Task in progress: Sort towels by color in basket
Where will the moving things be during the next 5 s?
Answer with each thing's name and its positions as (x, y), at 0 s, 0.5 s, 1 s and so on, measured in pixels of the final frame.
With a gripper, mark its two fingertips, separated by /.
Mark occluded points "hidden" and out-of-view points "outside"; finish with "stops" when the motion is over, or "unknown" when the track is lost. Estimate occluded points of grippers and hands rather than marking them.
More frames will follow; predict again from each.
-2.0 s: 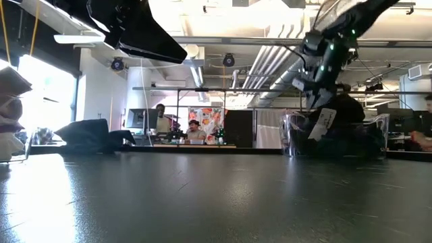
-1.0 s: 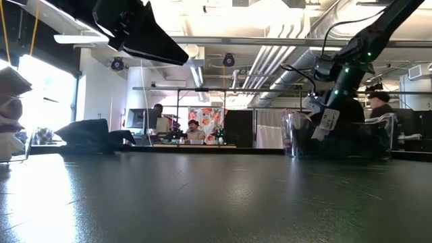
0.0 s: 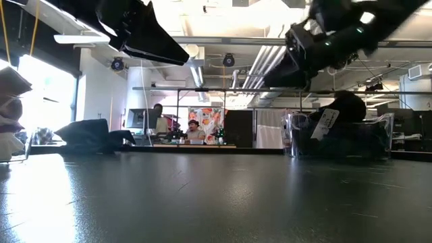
navy blue towel: (93, 138) (93, 138) (93, 139) (93, 140) (153, 131) (199, 127) (224, 128) (246, 131) (263, 104) (270, 97) (263, 115)
left gripper: (189, 57)/(184, 64) (155, 86)/(140, 117) (129, 111)/(116, 128) (104, 135)/(93, 138) (151, 114)/(144, 116) (176, 78)/(172, 82) (175, 39)/(171, 46) (162, 30)/(158, 38) (171, 36)/(168, 45) (202, 46)/(198, 53) (208, 77)/(203, 84)
right gripper: (263, 80)/(266, 86) (242, 115)/(246, 124) (222, 122)/(227, 130) (202, 130)/(208, 136) (236, 75)/(240, 83) (250, 74)/(252, 79) (242, 118)/(240, 116) (246, 122)/(242, 117) (259, 48)/(259, 51) (264, 26)/(266, 33) (260, 38)/(263, 47)

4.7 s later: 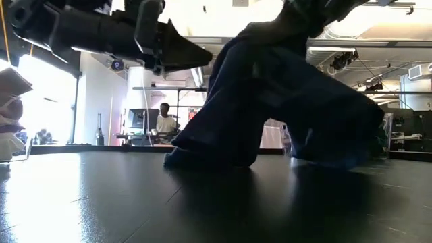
navy blue towel: (270, 105) (258, 122) (253, 138) (254, 145) (246, 142) (231, 136) (220, 130) (226, 122) (231, 114) (234, 116) (236, 123)
clear bin of light towels: (9, 130) (9, 130) (9, 130) (14, 128) (23, 125) (33, 121) (42, 118) stops
left gripper: (213, 55)/(208, 63) (205, 91)/(200, 97) (174, 124)/(169, 128) (176, 133)/(171, 137) (194, 119)/(189, 125) (200, 99)/(195, 106) (204, 78)/(201, 86) (204, 50)/(201, 57) (204, 23)/(202, 29) (206, 32)/(203, 38) (210, 65)/(205, 72)
right gripper: (265, 34)/(267, 41) (257, 41)/(260, 52) (283, 70)/(282, 74) (340, 128)/(330, 126) (331, 136)/(322, 136) (274, 104)/(274, 107) (229, 78)/(235, 83) (230, 72)/(235, 78) (231, 66)/(235, 72) (223, 67)/(227, 74) (209, 74)/(214, 81)

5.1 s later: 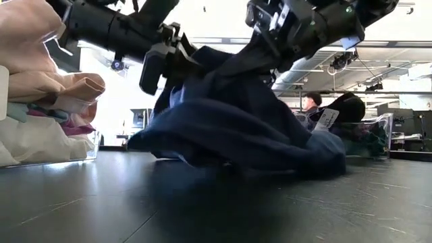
navy blue towel: (236, 125) (257, 131) (269, 136) (252, 140) (239, 138) (257, 119) (282, 97) (304, 83) (315, 101) (325, 118) (323, 112)
clear bin of light towels: (42, 118) (42, 118) (42, 118) (42, 118) (48, 118) (51, 118) (52, 118) (51, 118) (42, 119) (34, 120) (34, 120)
left gripper: (211, 72)/(205, 78) (210, 76)/(204, 83) (209, 81)/(203, 89) (214, 93)/(209, 100) (228, 114)/(222, 120) (220, 101)/(215, 108) (206, 80)/(202, 87) (189, 67)/(185, 72) (157, 83)/(153, 87) (125, 99)/(121, 102) (127, 85)/(124, 89)
right gripper: (206, 76)/(211, 82) (288, 71)/(286, 71) (389, 108)/(378, 107) (332, 131)/(323, 127) (257, 106)/(251, 102) (261, 92)/(256, 88) (284, 81)/(279, 77) (304, 77)/(299, 74) (315, 100)/(309, 98) (325, 123)/(319, 122) (312, 106)/(305, 104)

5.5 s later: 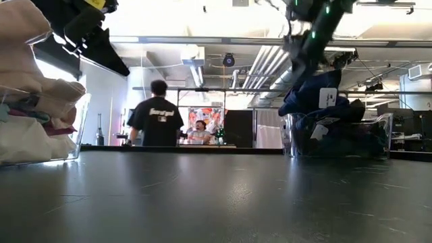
navy blue towel: (320, 107) (323, 130) (323, 127) (322, 117) stops
left gripper: (130, 72)/(126, 76) (129, 71)/(126, 75) (130, 70)/(127, 74) (134, 52)/(130, 57) (140, 43)/(136, 48) (153, 25)/(150, 32) (139, 13)/(140, 22) (115, 22)/(118, 30) (107, 27)/(110, 35) (107, 37)/(110, 46) (106, 44)/(111, 53)
right gripper: (298, 90)/(292, 86) (322, 138)/(317, 136) (323, 130)/(318, 128) (302, 71)/(308, 75) (300, 68)/(299, 77) (320, 31)/(312, 45) (347, 12)/(335, 27) (369, 11)/(350, 27) (373, 9)/(357, 22) (367, 16)/(362, 21) (362, 38)/(359, 44)

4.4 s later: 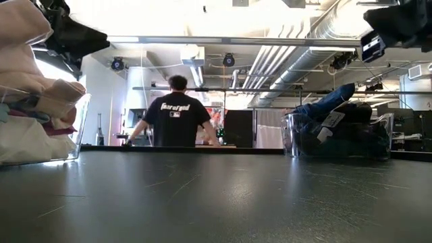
left gripper: (107, 36)/(110, 45) (106, 43)/(110, 52) (107, 51)/(111, 59) (107, 55)/(111, 63) (107, 55)/(111, 63) (109, 57)/(111, 63) stops
right gripper: (369, 11)/(363, 17) (363, 33)/(359, 40) (361, 42)/(357, 49) (360, 42)/(357, 49) (360, 42)/(357, 49) (357, 44)/(356, 51) (354, 47)/(354, 53) stops

